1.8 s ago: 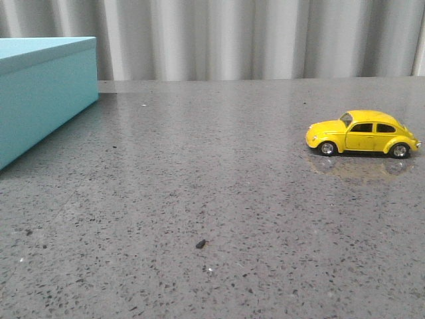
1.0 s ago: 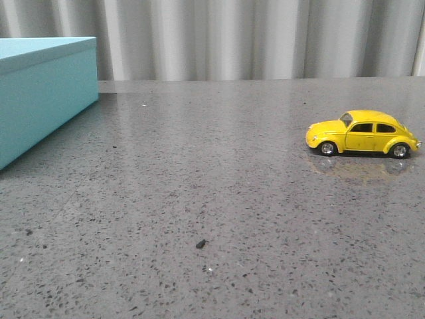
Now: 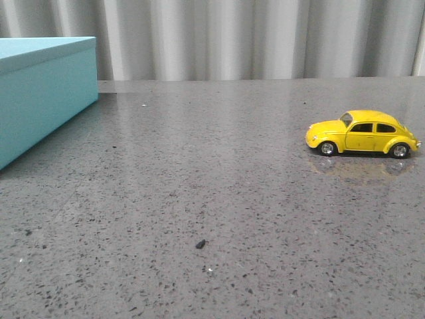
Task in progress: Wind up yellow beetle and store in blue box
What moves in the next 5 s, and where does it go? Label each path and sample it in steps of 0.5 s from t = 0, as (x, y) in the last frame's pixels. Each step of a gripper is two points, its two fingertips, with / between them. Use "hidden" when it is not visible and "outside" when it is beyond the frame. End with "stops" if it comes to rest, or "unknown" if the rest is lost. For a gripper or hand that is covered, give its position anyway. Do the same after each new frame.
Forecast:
robot's right gripper: outside outside outside outside outside outside outside outside (357, 69)/(357, 69) (343, 99)/(343, 99) (342, 102)/(342, 102)

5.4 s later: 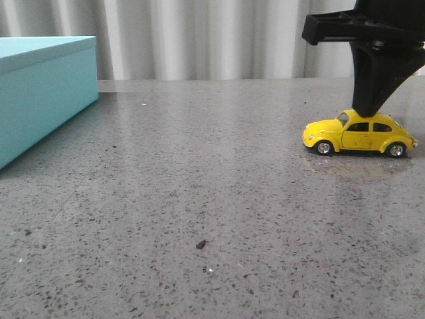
yellow toy beetle car: (359, 134) (366, 134) (393, 134) (422, 134) (405, 133) (293, 134) (152, 136) (109, 136) (83, 136) stops
robot's left gripper: outside outside outside outside outside outside outside outside outside outside/(65, 17) (90, 91)/(93, 113)
robot's right gripper: (340, 110)/(340, 110) (341, 110)/(341, 110) (370, 113)/(370, 113) (421, 115)/(421, 115) outside (424, 24)/(424, 24) (392, 17)/(392, 17) (386, 5)/(386, 5) outside outside outside

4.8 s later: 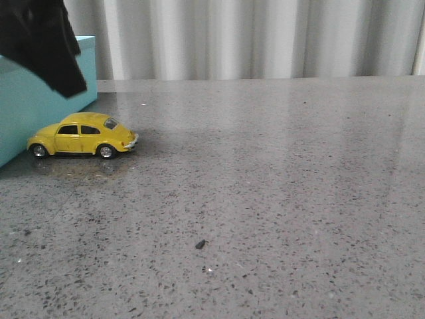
yellow toy beetle car: (83, 136) (83, 136) (83, 136) (83, 136) (84, 128) (86, 100) hidden hidden hidden hidden hidden
robot's left gripper: (84, 63)/(89, 85) (95, 95)/(96, 119) (95, 99)/(91, 124) (98, 116)/(93, 141) (97, 124)/(94, 141) (104, 71)/(102, 83) outside outside outside outside/(8, 101) (0, 105)/(13, 109)

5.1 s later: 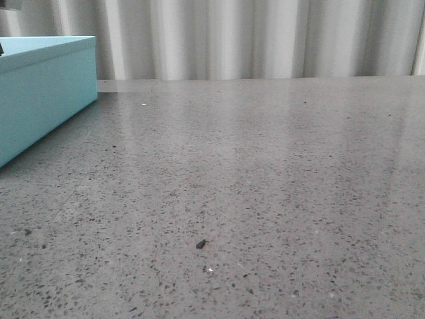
robot's left gripper: (0, 105)/(14, 109) outside/(16, 107) (6, 33)/(7, 33) outside outside outside outside outside outside outside outside

